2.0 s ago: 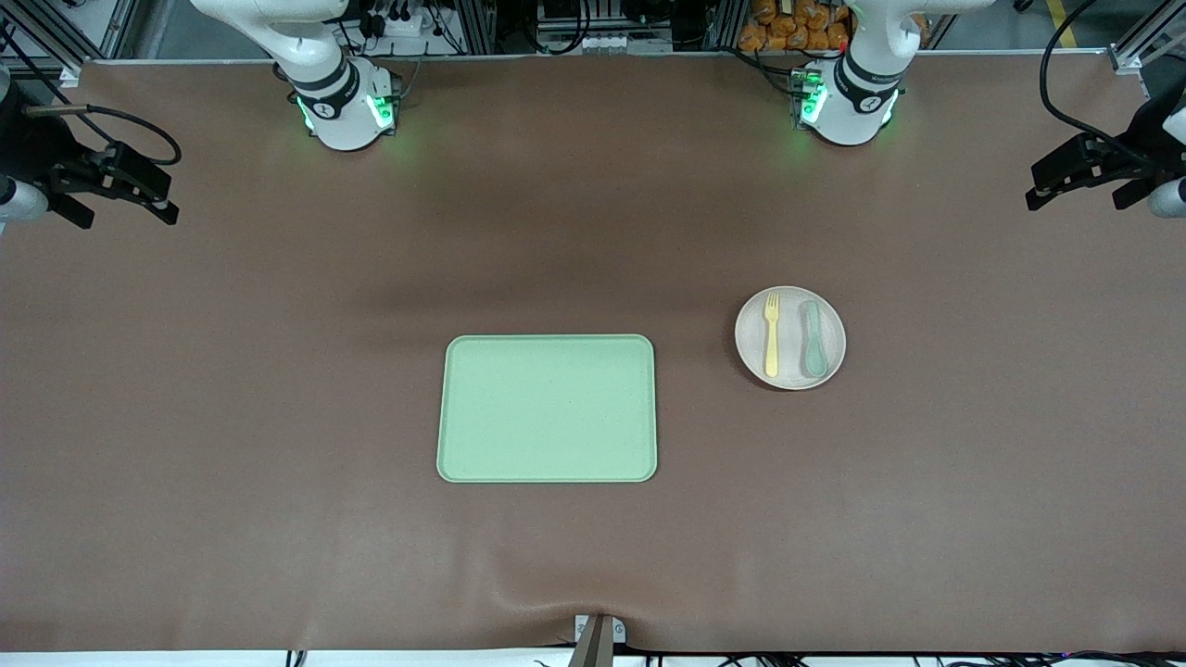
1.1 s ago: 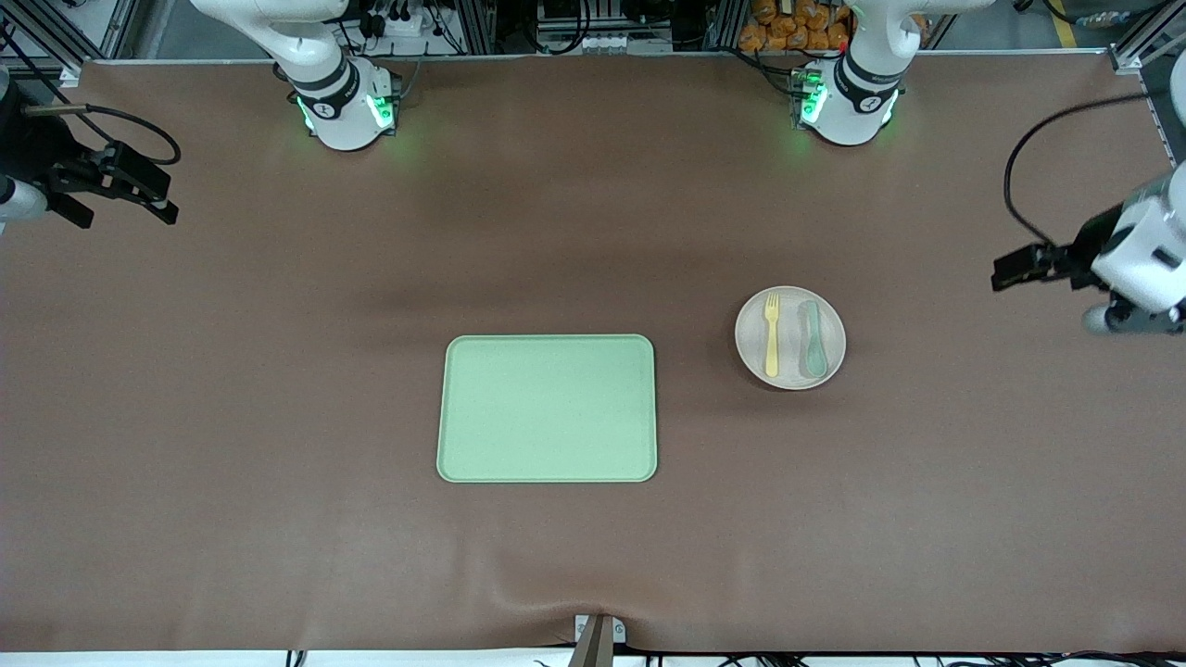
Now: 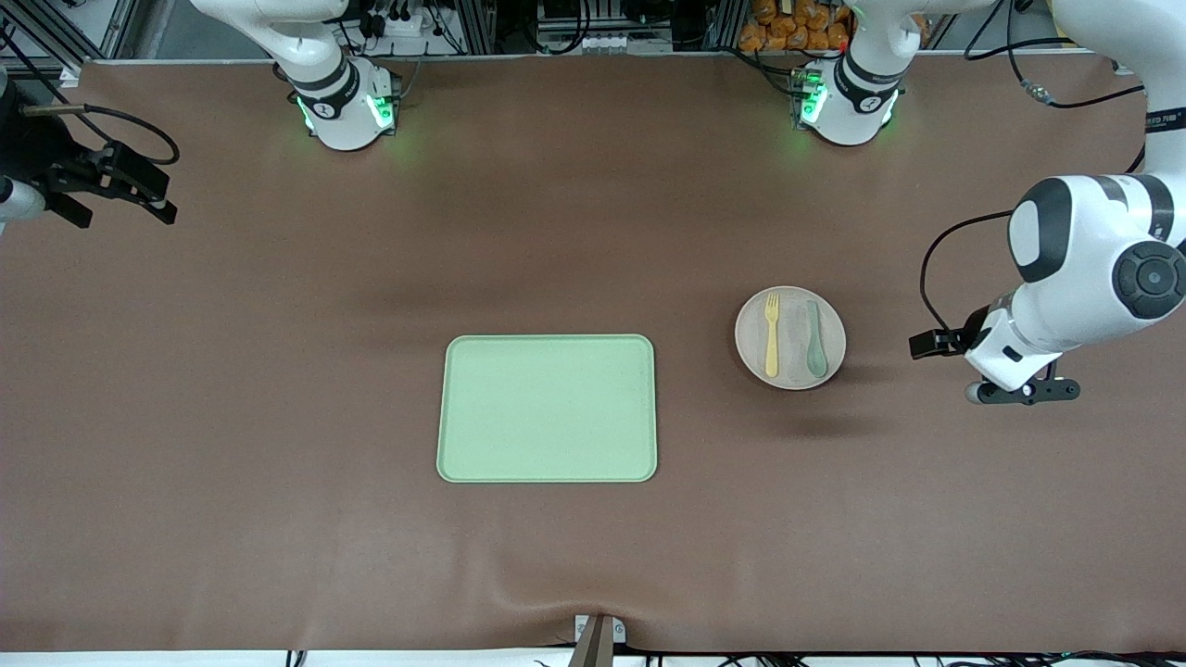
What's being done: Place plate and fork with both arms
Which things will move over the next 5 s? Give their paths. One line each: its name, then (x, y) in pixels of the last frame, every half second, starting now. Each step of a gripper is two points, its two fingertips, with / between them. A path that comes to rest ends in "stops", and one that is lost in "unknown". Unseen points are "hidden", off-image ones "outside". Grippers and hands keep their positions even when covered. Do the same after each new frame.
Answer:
beige round plate: (789, 337) (789, 337) (789, 337) (789, 337) (792, 336) (794, 337) (791, 339) (789, 344) (789, 357) (749, 373) (707, 390)
yellow fork: (771, 333) (771, 333) (771, 333) (771, 333) (775, 333) (779, 332) (776, 334) (775, 338) (776, 352) (734, 369) (689, 386)
pale green spoon: (813, 339) (813, 339) (813, 339) (813, 339) (816, 339) (818, 340) (815, 343) (816, 348) (817, 359) (777, 375) (736, 392)
robot's left gripper: (916, 355)/(972, 351) (873, 354)/(927, 354) (847, 342)/(897, 343) (829, 340)/(876, 341) (827, 338)/(857, 339) (836, 342)/(842, 343) (836, 344)/(840, 344) (836, 347)/(839, 347) (841, 358)/(843, 358) (818, 378)/(821, 378) (766, 391)/(769, 391)

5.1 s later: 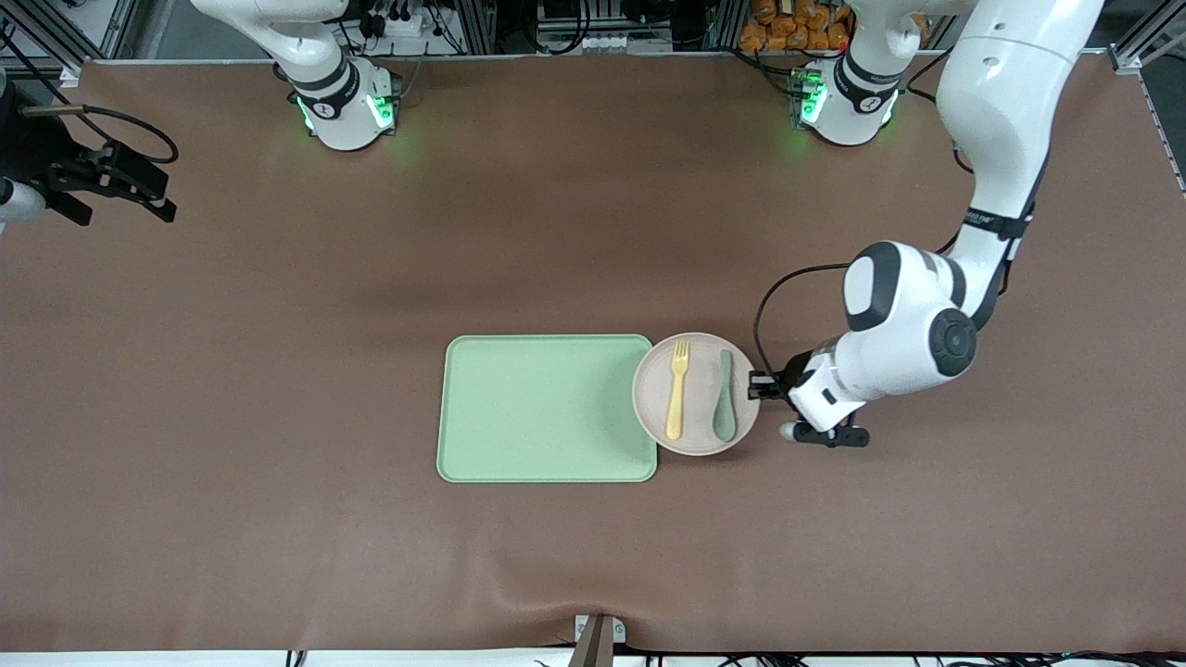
beige round plate: (695, 395) (648, 402) (602, 402) (585, 400) (580, 403) (587, 405) (592, 407) stops
yellow fork: (676, 391) (631, 396) (585, 398) (568, 396) (564, 399) (572, 402) (578, 405) stops
pale green spoon: (725, 396) (676, 406) (628, 404) (612, 403) (606, 405) (613, 406) (619, 407) stops
robot's left gripper: (748, 395)/(751, 395) (700, 405)/(703, 405) (651, 402)/(654, 402) (633, 401)/(636, 401) (628, 400)/(631, 400) (640, 406)/(643, 407) (633, 414)/(668, 416) (684, 424)/(734, 425) (800, 425)/(855, 422) (919, 408)/(978, 409) (955, 369)/(1021, 369)
robot's right gripper: (92, 218)/(170, 214) (92, 218)/(170, 214) (92, 218)/(170, 214) (92, 218)/(170, 214) (92, 218)/(170, 215) (92, 218)/(170, 215) (92, 218)/(170, 215) (97, 219)/(175, 215) (131, 218)/(206, 211) (227, 263)/(295, 251) (375, 332)/(439, 325)

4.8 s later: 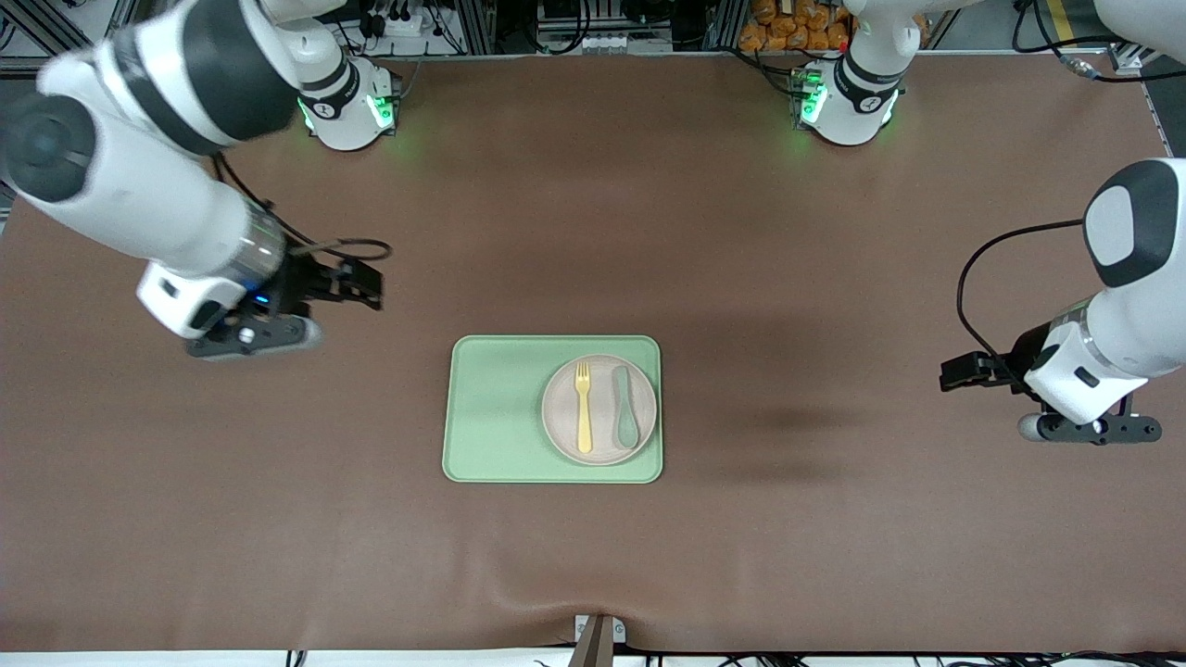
yellow fork: (584, 408) (584, 408) (584, 408) (584, 408) (584, 408) (584, 408) (583, 408) (580, 409) (560, 421) (513, 438) (510, 418)
robot's left gripper: (945, 385)/(1010, 386) (972, 338)/(1038, 336) (979, 297)/(1050, 297) (1032, 283)/(1110, 288) (1012, 260)/(1087, 262) (1000, 255)/(1075, 258) (1001, 247)/(1076, 250) stops
robot's right gripper: (312, 313)/(378, 303) (442, 358)/(503, 353) (502, 406)/(555, 404) (535, 408)/(575, 407) (562, 399)/(596, 399) (566, 402)/(594, 401) (571, 402)/(591, 401) (573, 402)/(581, 401) (555, 415)/(563, 415) (508, 433)/(516, 433) (505, 412)/(513, 412)

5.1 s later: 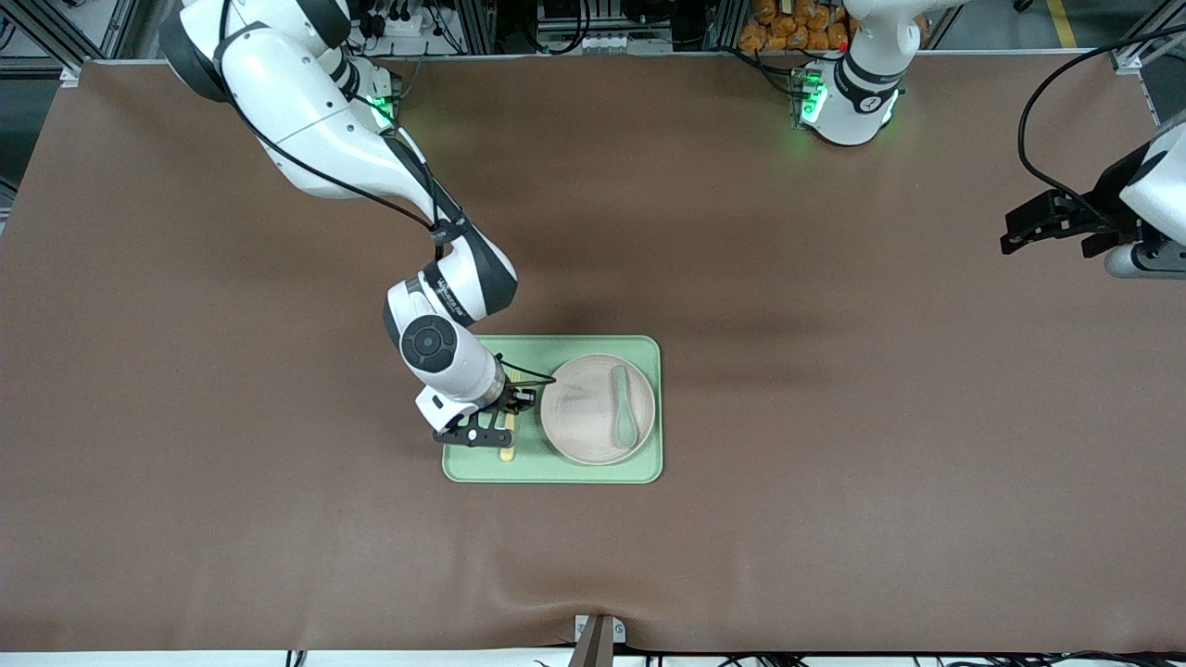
robot's left gripper: (1006, 248)/(1081, 250) (1004, 249)/(1079, 251) (1014, 247)/(1089, 248) (1011, 234)/(1087, 235) (1017, 230)/(1092, 229) (1019, 221)/(1094, 220) (1022, 219)/(1097, 218) (1023, 218)/(1099, 217) stops
robot's right gripper: (506, 409)/(514, 410) (500, 407)/(517, 408) (438, 399)/(490, 405) (342, 357)/(401, 366) (246, 292)/(315, 298) (152, 220)/(228, 224) (125, 220)/(199, 226) (110, 227)/(184, 233) stops

